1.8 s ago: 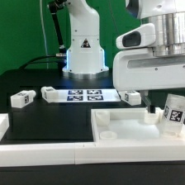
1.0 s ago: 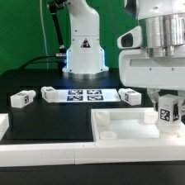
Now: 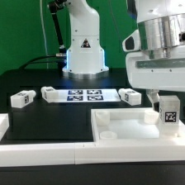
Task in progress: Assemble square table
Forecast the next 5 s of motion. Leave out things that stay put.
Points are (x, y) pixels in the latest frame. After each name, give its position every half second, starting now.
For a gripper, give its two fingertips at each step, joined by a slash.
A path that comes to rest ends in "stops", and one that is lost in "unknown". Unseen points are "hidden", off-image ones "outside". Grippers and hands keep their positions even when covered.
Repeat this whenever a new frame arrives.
gripper: (162, 112)/outside (153, 113)/outside (151, 114)/(181, 114) (159, 113)/(174, 115) (168, 112)/(173, 117) (165, 111)/(176, 118) (157, 112)/outside (153, 113)/outside (161, 113)/(177, 114) (163, 111)/(168, 116) (166, 111)/(168, 116)

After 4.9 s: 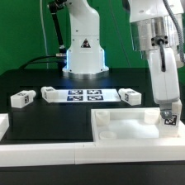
gripper: (166, 111)/(167, 116) (160, 109)/outside (153, 112)/outside (161, 112)/(182, 115) (164, 111)/(173, 115) (168, 109)/(169, 115) (163, 108)/(183, 116) (154, 110)/outside (159, 111)/outside (158, 111)/(173, 114) (161, 110)/(165, 116)

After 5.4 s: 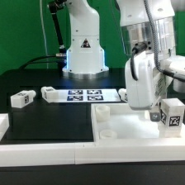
white table leg with tags: (172, 120) (170, 119) (170, 119) (170, 119) (170, 119) (167, 119) (163, 119) (161, 118) stops
white square tabletop: (139, 124) (139, 126) (139, 127) (139, 127) (139, 127) (138, 127) (134, 125) (132, 124) stops
gripper: (161, 113)/(158, 119) (163, 106)/(165, 117) (158, 102)/(178, 113) (157, 106)/outside (150, 113)/outside (158, 113)/(177, 113) (158, 113)/(174, 114) (149, 112)/(165, 115) (141, 110)/(175, 117) (146, 82)/(180, 85) (146, 82)/(180, 85)

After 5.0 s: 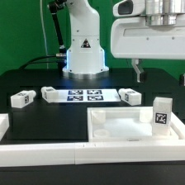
gripper: (146, 82)/(180, 85) (139, 75)/(171, 75) (143, 77)/(173, 75) (143, 75)/(167, 73) (132, 93)/(151, 89) (130, 91)/(151, 87) (124, 92)/(145, 90) (123, 93)/(144, 93) (120, 95)/(141, 95) (122, 95)/(137, 95) (124, 95)/(134, 95)

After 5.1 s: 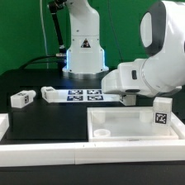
white table leg with tags: (127, 97) (118, 79) (108, 71) (105, 64) (107, 72) (109, 81) (100, 84) (86, 93) (95, 102) (102, 109) (105, 113)
gripper: (124, 95)/(134, 95) (115, 73)/(126, 74) (104, 66)/(116, 67) (101, 59)/(115, 61) (93, 49)/(108, 50) (100, 69)/(116, 69) (98, 71)/(114, 71) (73, 80)/(89, 81) (89, 88)/(105, 89) (91, 96)/(107, 96) (95, 98)/(111, 99)

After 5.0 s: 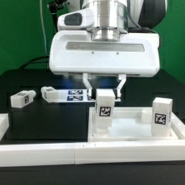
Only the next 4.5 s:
white table leg with tags: (162, 119) (164, 118) (164, 118) (164, 118) (164, 118) (164, 118) (166, 117) stops
white table leg with tags: (105, 113) (107, 115) (108, 115) stops
white square tabletop: (133, 125) (134, 125) (135, 125) (135, 125) (135, 125) (135, 125) (136, 125) stops
gripper: (95, 98)/(111, 99) (98, 101)/(114, 102) (89, 101)/(123, 102) (89, 101)/(124, 102) (85, 101)/(121, 100) (92, 106)/(127, 103) (95, 107)/(122, 105) (100, 106)/(116, 106) (102, 106)/(114, 109) (107, 106)/(110, 110)

